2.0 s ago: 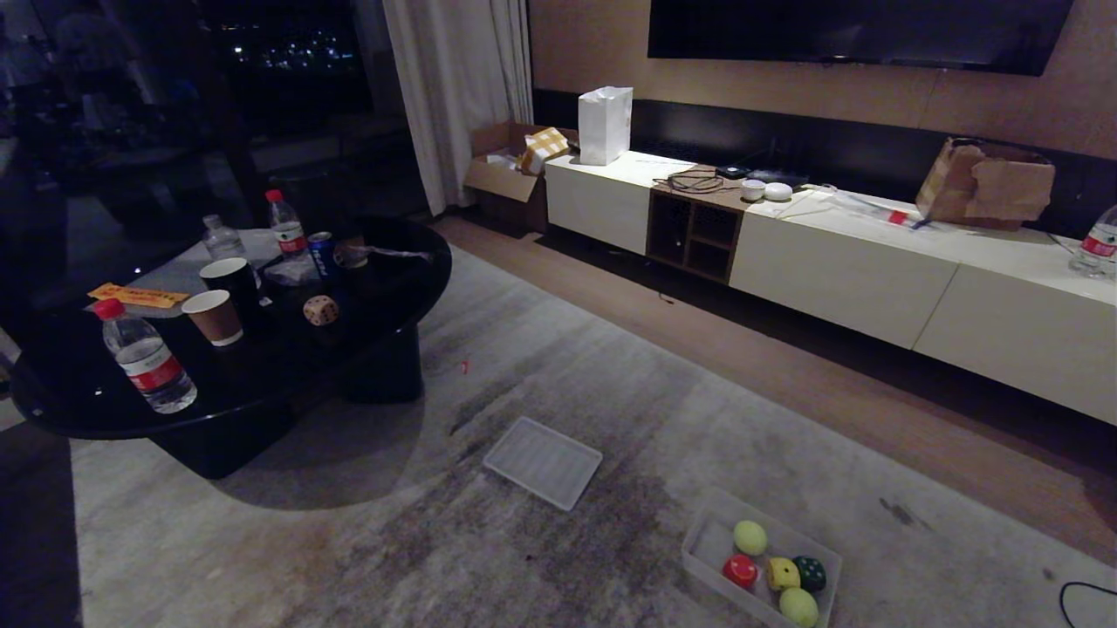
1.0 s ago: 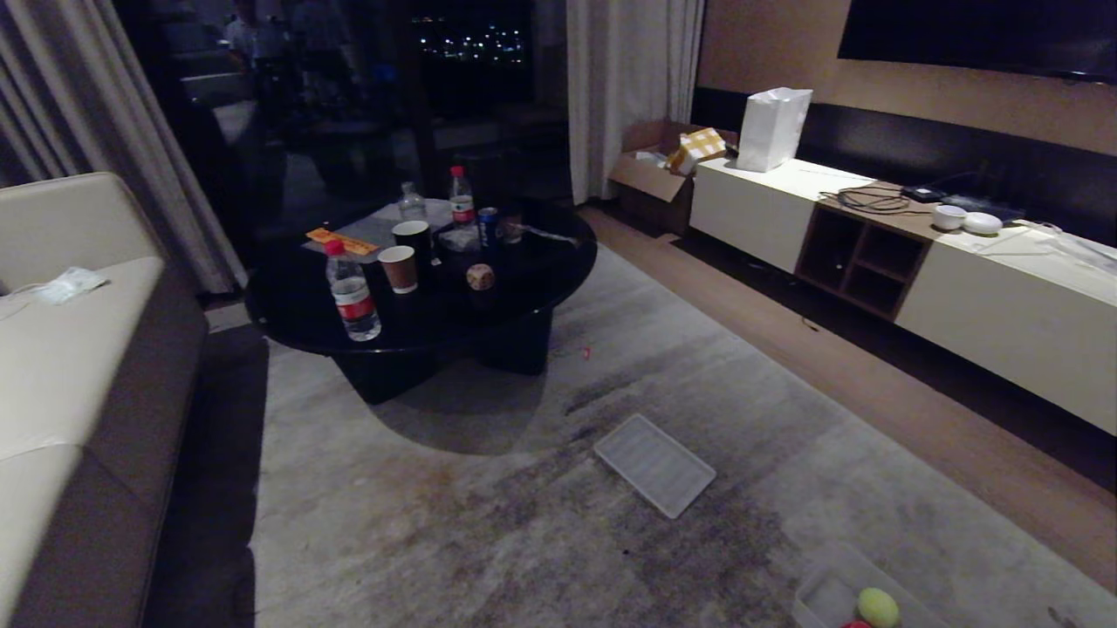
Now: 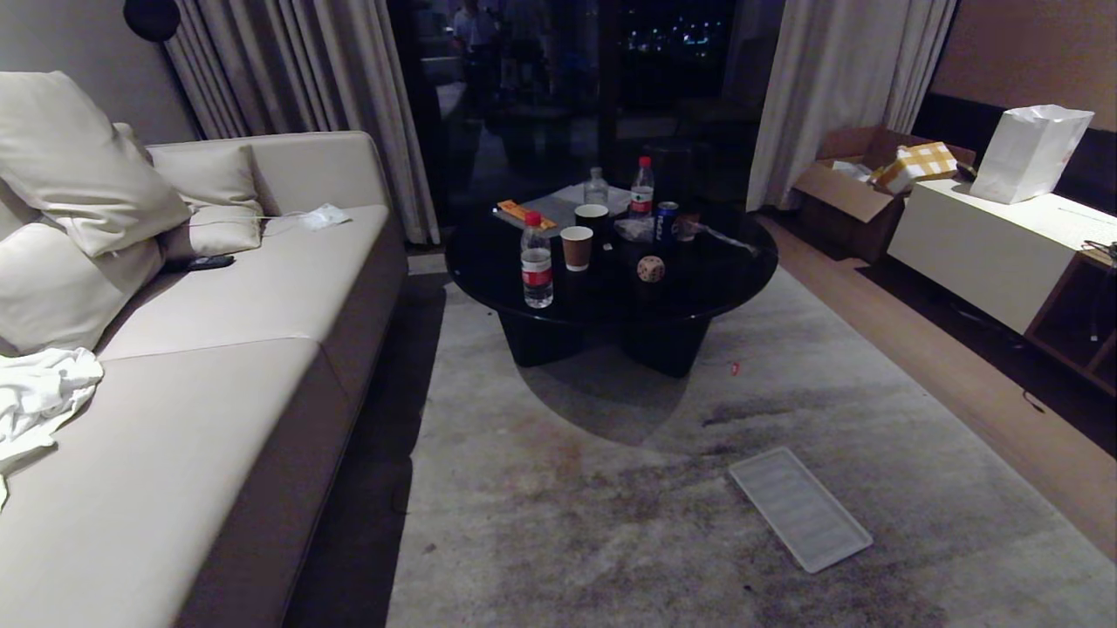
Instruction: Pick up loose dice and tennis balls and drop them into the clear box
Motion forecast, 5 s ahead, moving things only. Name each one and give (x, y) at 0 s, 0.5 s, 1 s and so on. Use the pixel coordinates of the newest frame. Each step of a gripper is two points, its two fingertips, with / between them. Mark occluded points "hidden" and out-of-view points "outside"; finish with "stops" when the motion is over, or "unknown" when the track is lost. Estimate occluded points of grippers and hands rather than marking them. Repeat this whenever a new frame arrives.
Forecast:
wooden die with black dots: (651, 269) (658, 283) (668, 310) (680, 339) (692, 368) (708, 407) (721, 441) (735, 475) (745, 501) stops

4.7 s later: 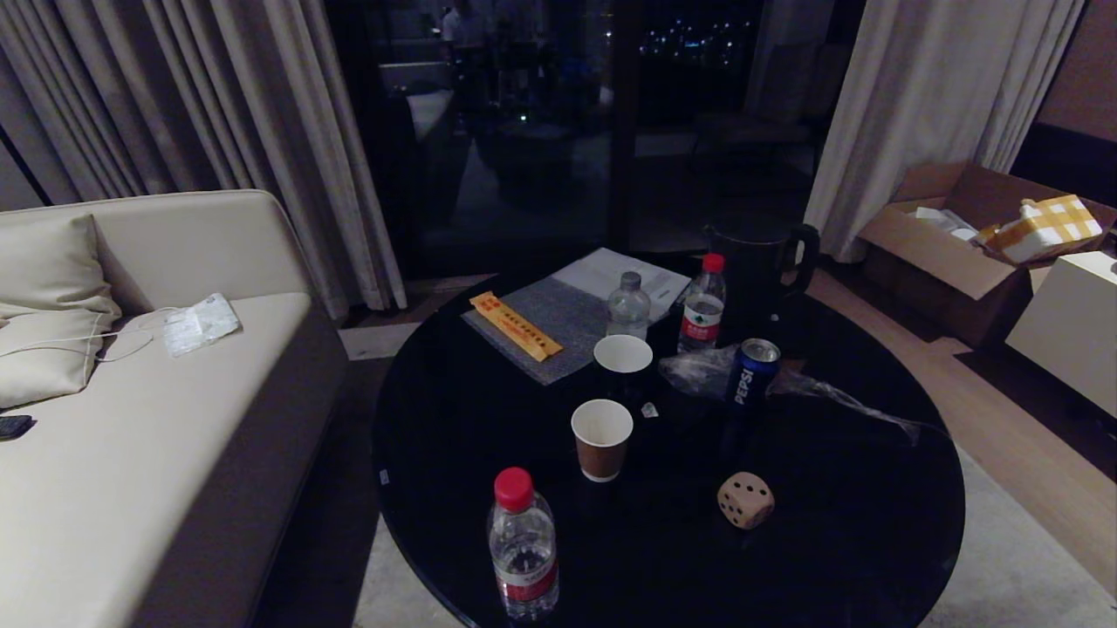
wooden die with black dots: (745, 501) (745, 501) (745, 501) (745, 501) (747, 503) (760, 516) (773, 515) (771, 515) (770, 515) (777, 507) (785, 499)
robot gripper: outside (937, 434)/(937, 443) (870, 444)/(871, 454) (798, 453)/(800, 465) (744, 473)/(748, 488) (737, 509)/(742, 523) (742, 510)/(749, 524) (741, 514)/(749, 526) (740, 518)/(749, 528) (749, 510)/(757, 521) (759, 501)/(766, 513)

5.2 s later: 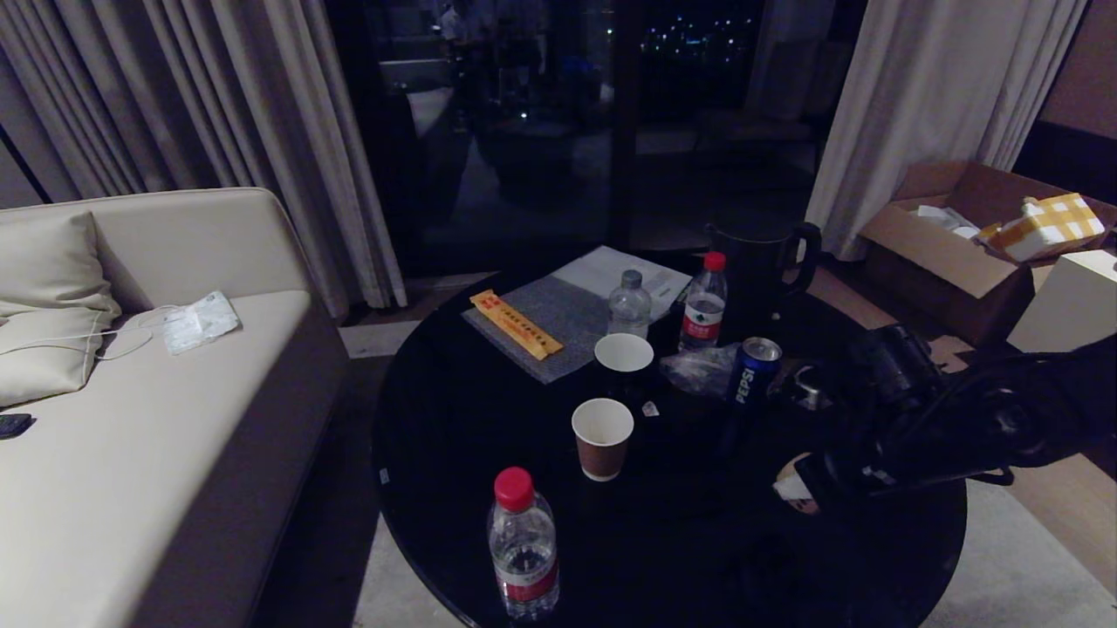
wooden die with black dots: (806, 483) (960, 520) hidden hidden hidden hidden hidden hidden hidden hidden hidden
robot gripper: (777, 487)/(784, 499) (909, 513)/(919, 511) outside outside outside outside outside outside outside outside outside

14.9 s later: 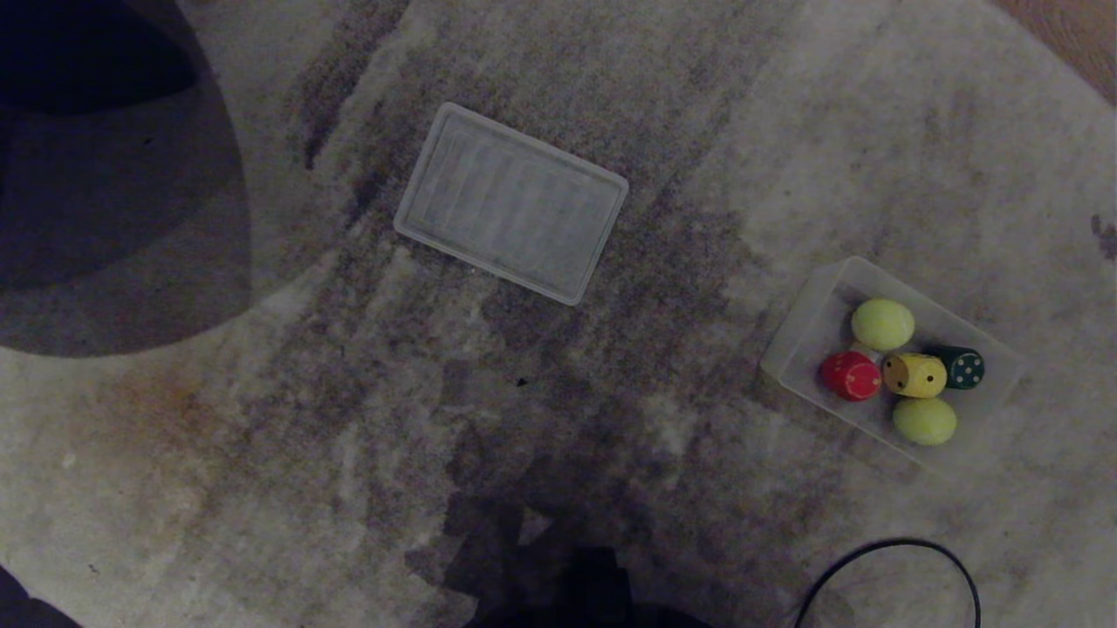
wooden die with black dots: hidden hidden (1019, 434) (906, 362) (860, 352) (811, 366) stops
robot gripper: outside outside (979, 412)/(984, 433) (882, 343)/(885, 366) (850, 333)/(857, 353) (856, 360)/(864, 373) (938, 427)/(942, 435) (1063, 580)/(1065, 589) outside outside outside

